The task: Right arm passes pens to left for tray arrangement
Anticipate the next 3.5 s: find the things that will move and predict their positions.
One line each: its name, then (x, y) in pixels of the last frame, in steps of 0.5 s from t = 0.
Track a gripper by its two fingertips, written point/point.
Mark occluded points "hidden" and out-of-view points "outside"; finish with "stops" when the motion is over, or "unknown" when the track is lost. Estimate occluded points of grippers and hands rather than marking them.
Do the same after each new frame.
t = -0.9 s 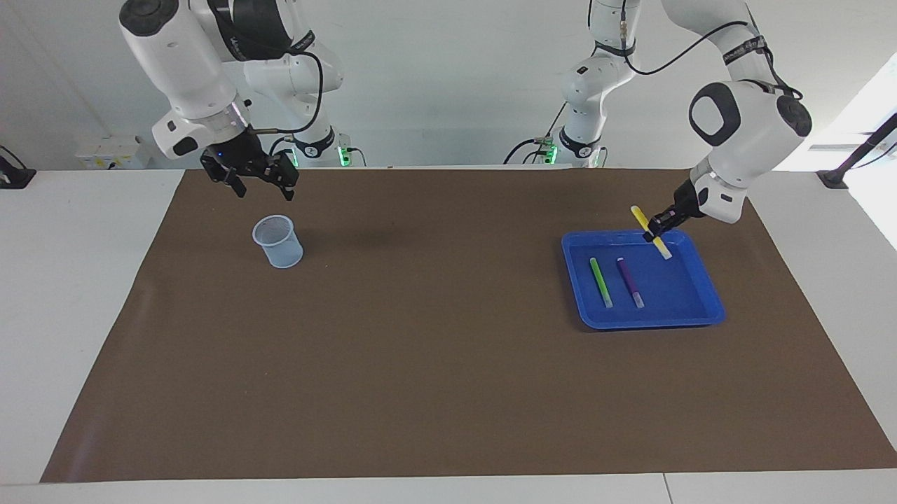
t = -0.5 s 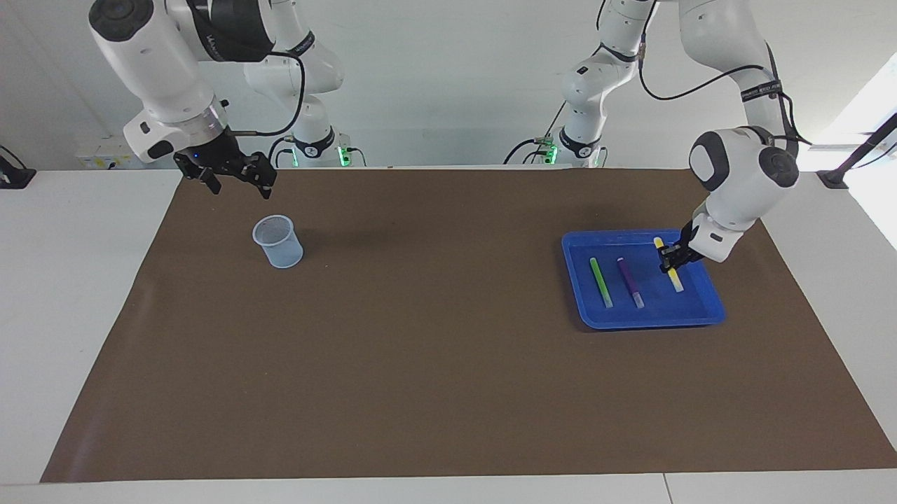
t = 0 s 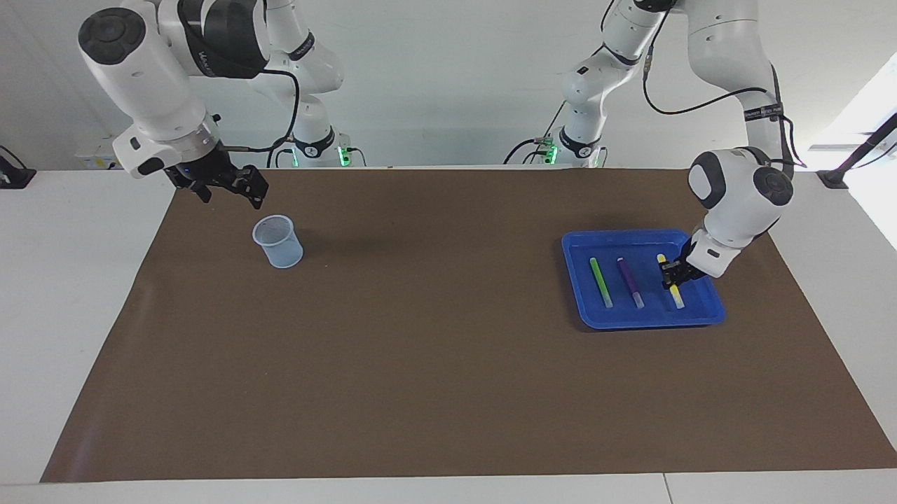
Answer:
robot's left gripper: (668, 287)/(674, 287) (663, 288)/(680, 286) (662, 286)/(697, 282) (656, 254)/(698, 252) (663, 177)/(708, 174) (662, 165)/(710, 165) (658, 179)/(705, 178) (658, 185)/(705, 185)
robot's right gripper: (210, 199)/(258, 205) (206, 192)/(254, 198) (171, 183)/(218, 191) stops

